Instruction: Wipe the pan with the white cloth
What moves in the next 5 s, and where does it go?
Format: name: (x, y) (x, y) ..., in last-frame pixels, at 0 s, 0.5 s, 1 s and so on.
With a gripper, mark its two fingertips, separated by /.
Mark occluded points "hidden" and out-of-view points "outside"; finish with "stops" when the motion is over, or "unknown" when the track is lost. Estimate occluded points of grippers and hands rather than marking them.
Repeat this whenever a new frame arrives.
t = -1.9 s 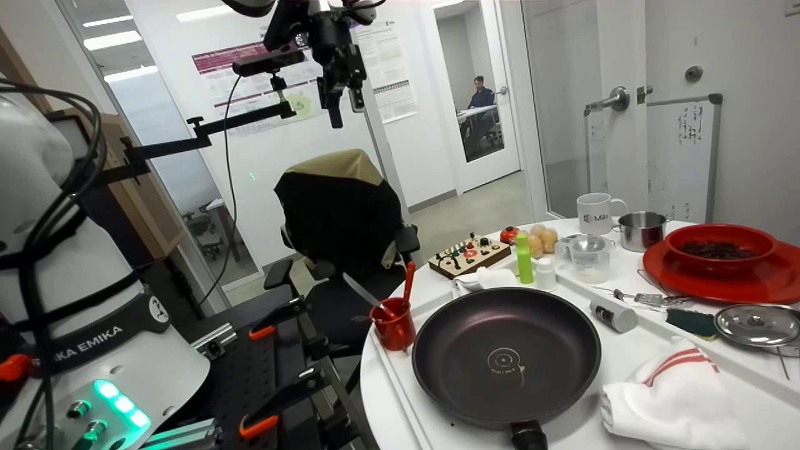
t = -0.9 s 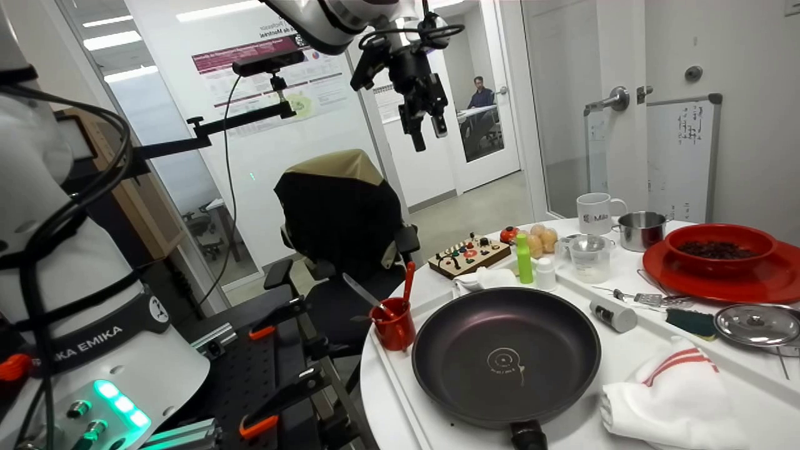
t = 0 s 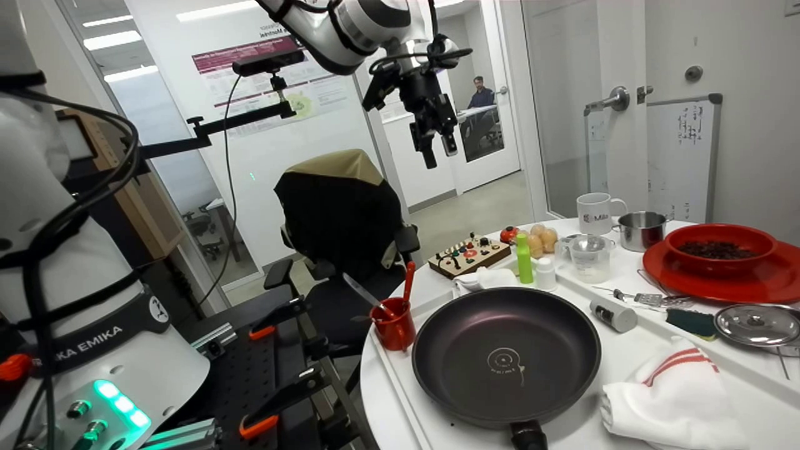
gripper: (455, 155)/(436, 168) (475, 174)/(454, 182) (487, 198)/(465, 204) (496, 227)/(474, 230) (495, 240)/(473, 243) (495, 244)/(473, 246) (495, 267)/(472, 267) (496, 273)/(474, 274) (502, 287)/(480, 288) (498, 292)/(488, 293) (495, 290)/(491, 290)

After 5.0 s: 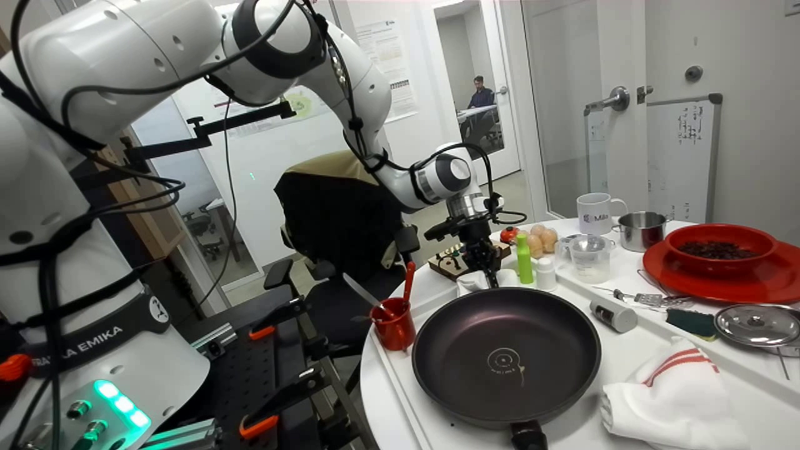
white cloth: (486, 284) (484, 272) (476, 261) (482, 261) (492, 273) (503, 296) (509, 319) (510, 317) (503, 317) (492, 317) (481, 321)
gripper: (495, 290)/(491, 290) (491, 274)/(487, 274) (484, 258)/(479, 258) (486, 256)/(481, 256) (503, 272)/(499, 272) (514, 297)/(511, 296) (518, 320)/(517, 317) (518, 318)/(517, 316) (512, 320)/(510, 318) (505, 321)/(501, 318) (488, 323)/(483, 320)

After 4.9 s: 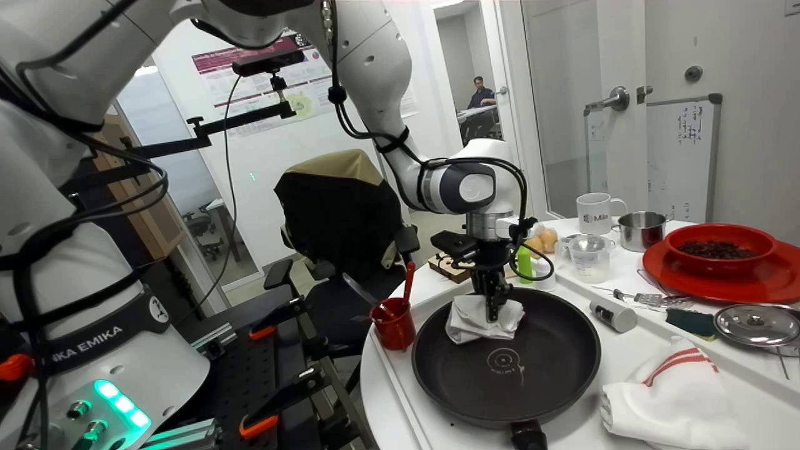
white cloth: (484, 318) (473, 332) (462, 346) (480, 363) (510, 371) (535, 357) (535, 337) (520, 321) (493, 314) (463, 321) (476, 334)
gripper: (493, 321)/(488, 318) (479, 330)/(474, 327) (473, 351)/(469, 347) (490, 369)/(486, 365) (519, 379)/(515, 374) (546, 361)/(542, 356) (548, 337)/(545, 333) (528, 320)/(525, 317) (501, 313)/(497, 309) (465, 326)/(461, 321) (486, 339)/(482, 335)

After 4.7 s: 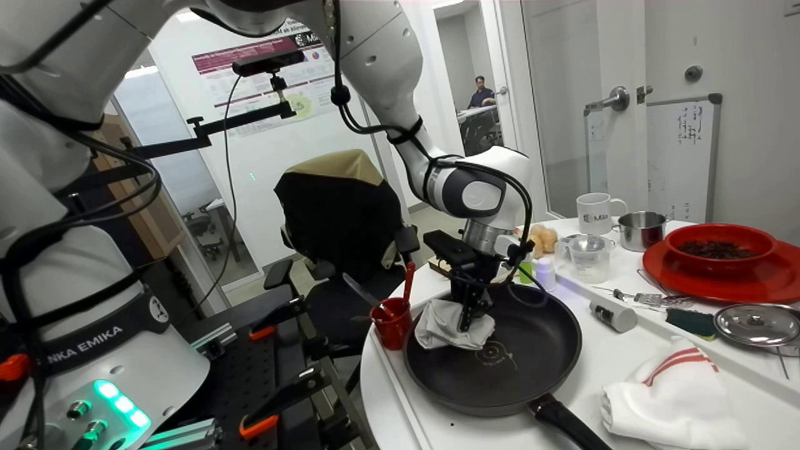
white cloth: (454, 326) (487, 338) (518, 343) (528, 353) (513, 365) (492, 377) (459, 369) (451, 357) (449, 342) (451, 328) (464, 317)
gripper: (462, 331)/(458, 327) (498, 343)/(493, 338) (528, 347)/(522, 342) (539, 354)/(534, 350) (540, 373)/(534, 369) (504, 386)/(499, 382) (470, 375)/(465, 372) (461, 363)/(457, 360) (457, 346)/(452, 344) (459, 333)/(455, 330) (472, 319)/(467, 317)

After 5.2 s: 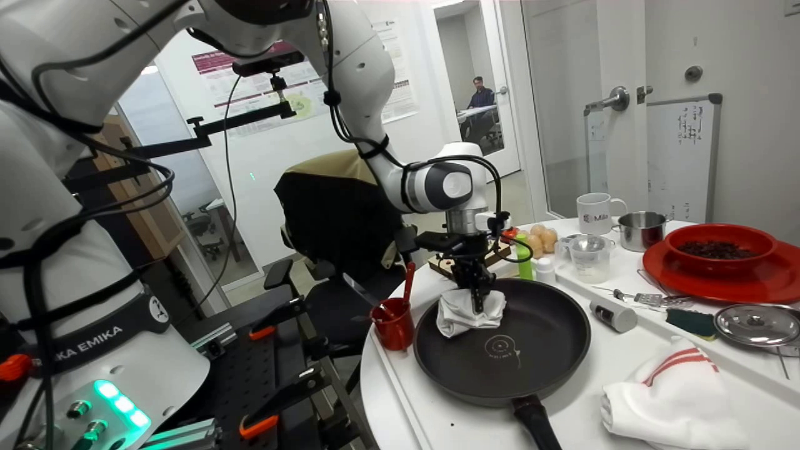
white cloth: (470, 312) (491, 304) (523, 323) (536, 332) (521, 326) (493, 313) (494, 317) (519, 334) (537, 334) (549, 313) (590, 319)
gripper: (478, 313)/(474, 310) (500, 302)/(495, 300) (534, 320)/(528, 317) (551, 339)/(546, 335) (530, 323)/(525, 320) (494, 309)/(490, 307) (495, 310)/(490, 308) (535, 336)/(530, 333) (543, 344)/(538, 341) (559, 307)/(554, 304) (595, 296)/(591, 292)

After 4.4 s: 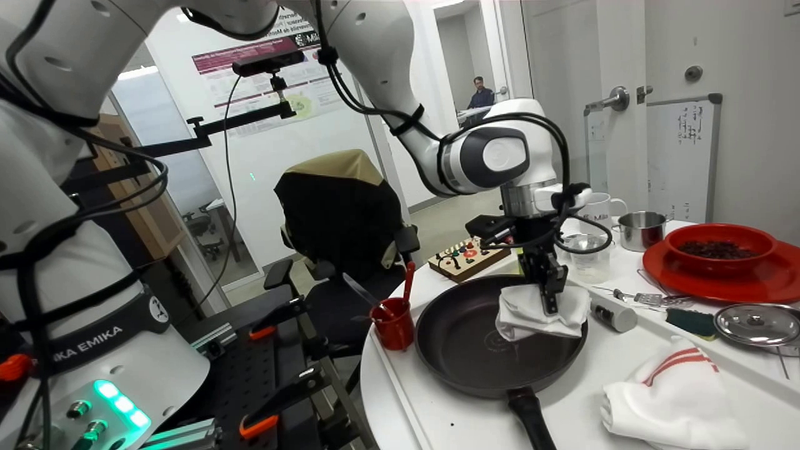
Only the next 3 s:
white cloth: (541, 311) (582, 318) (622, 325) (662, 332) (691, 345) (690, 374) (694, 378)
gripper: (552, 315)/(547, 312) (588, 295)/(584, 291) (626, 317)/(624, 311) (673, 344)/(673, 336) (705, 354)/(707, 347) (674, 364)/(680, 347) (665, 351)/(674, 322)

